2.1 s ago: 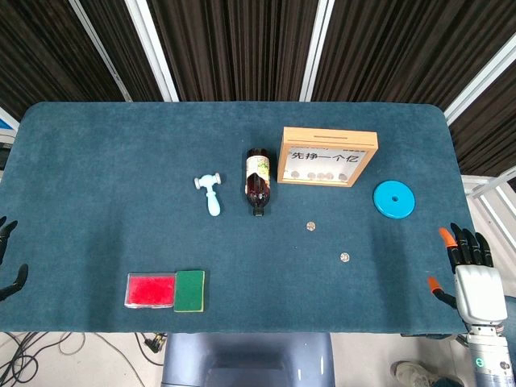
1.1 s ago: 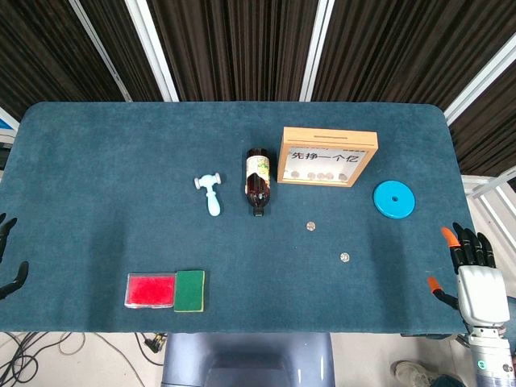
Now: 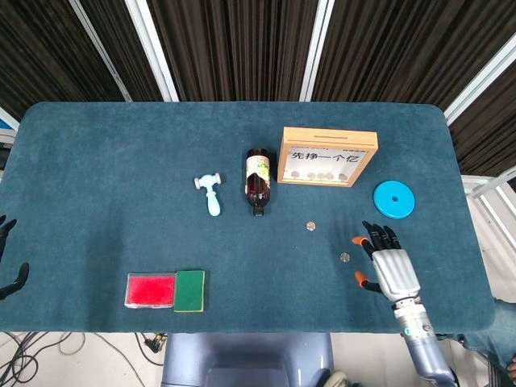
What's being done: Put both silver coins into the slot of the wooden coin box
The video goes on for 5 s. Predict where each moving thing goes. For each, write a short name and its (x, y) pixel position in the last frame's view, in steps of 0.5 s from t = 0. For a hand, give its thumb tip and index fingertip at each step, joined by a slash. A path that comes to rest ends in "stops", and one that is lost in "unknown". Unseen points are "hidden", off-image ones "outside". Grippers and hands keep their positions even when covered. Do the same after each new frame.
right robot hand: (357, 273)/(354, 240) (347, 267)/(343, 241) (347, 269)/(343, 247) (349, 271)/(345, 251) (350, 272)/(346, 254) (350, 272)/(345, 254) (349, 271)/(344, 255) (347, 269)/(343, 257) (345, 266)/(342, 258) (341, 264)/(341, 259) (338, 264)/(339, 260)

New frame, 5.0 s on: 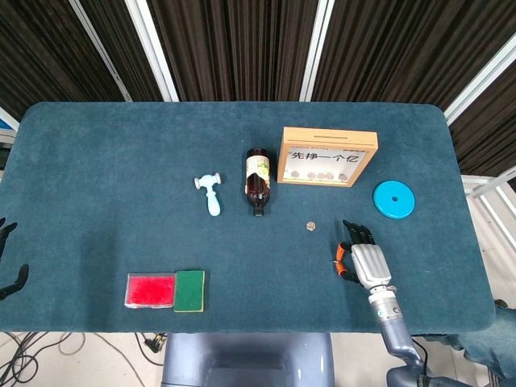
silver coin: (338, 262) (345, 233) (349, 186) (345, 154) (342, 134) (339, 130) (337, 132) (338, 135) (337, 136) (336, 137) (333, 146)
left robot hand: (26, 265)/(16, 223) (25, 265)/(15, 223) (23, 265)/(13, 223) (21, 265)/(10, 224) (18, 265)/(6, 226) stops
right robot hand: (338, 264)/(339, 260) (346, 235)/(347, 231) (350, 188)/(351, 184) (347, 156)/(348, 152) (344, 136)/(345, 132) (342, 132)/(342, 128) (340, 134)/(340, 130) (340, 137)/(340, 133) stops

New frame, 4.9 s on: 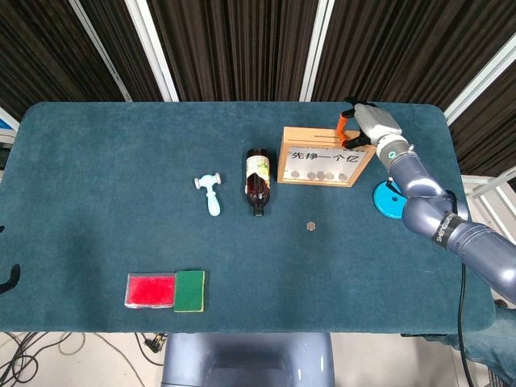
silver coin: (335, 139) (328, 177) stops
right robot hand: (343, 141)/(338, 133) (348, 129)/(343, 123) (366, 188)/(363, 157) (361, 245)/(357, 215) (349, 244)/(344, 215) (333, 239)/(328, 215) (321, 237)/(316, 217) (316, 236)/(312, 222) stops

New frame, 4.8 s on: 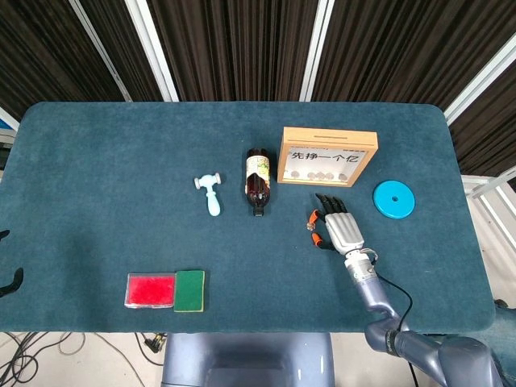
silver coin: (310, 226) (311, 228) (311, 230) (311, 230) (312, 229) (312, 229) (313, 231) (317, 226) (328, 209) (337, 176) (335, 144)
right robot hand: (314, 234)/(310, 223) (313, 233)/(311, 226) (313, 233)/(312, 227) (313, 234)/(312, 228) (314, 234)/(312, 227) (314, 233)/(312, 228) (313, 234)/(313, 230) (317, 228)/(317, 224) (329, 212)/(329, 208) (338, 178)/(338, 174) (337, 146)/(336, 142)

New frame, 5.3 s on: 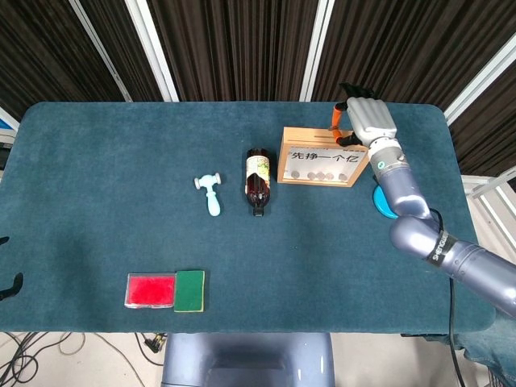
silver coin: (333, 128) (335, 137) (335, 135) (336, 134) (336, 135) hidden (330, 176) stops
left robot hand: (20, 274)/(8, 238) (21, 274)/(9, 238) (21, 274)/(9, 238) (21, 274)/(10, 238) (22, 275)/(10, 239) (22, 275)/(11, 239) (22, 275)/(11, 239) (22, 275)/(11, 239) (22, 274)/(12, 239) (24, 267)/(13, 227) (32, 258)/(25, 214)
right robot hand: (335, 131)/(335, 126) (338, 139)/(337, 134) (338, 138)/(337, 133) (338, 137)/(337, 132) (338, 138)/(338, 133) (339, 139)/(338, 134) (339, 139)/(336, 133) (344, 136)/(340, 120) (388, 187)/(382, 157) (420, 245)/(418, 209) (426, 270)/(424, 235)

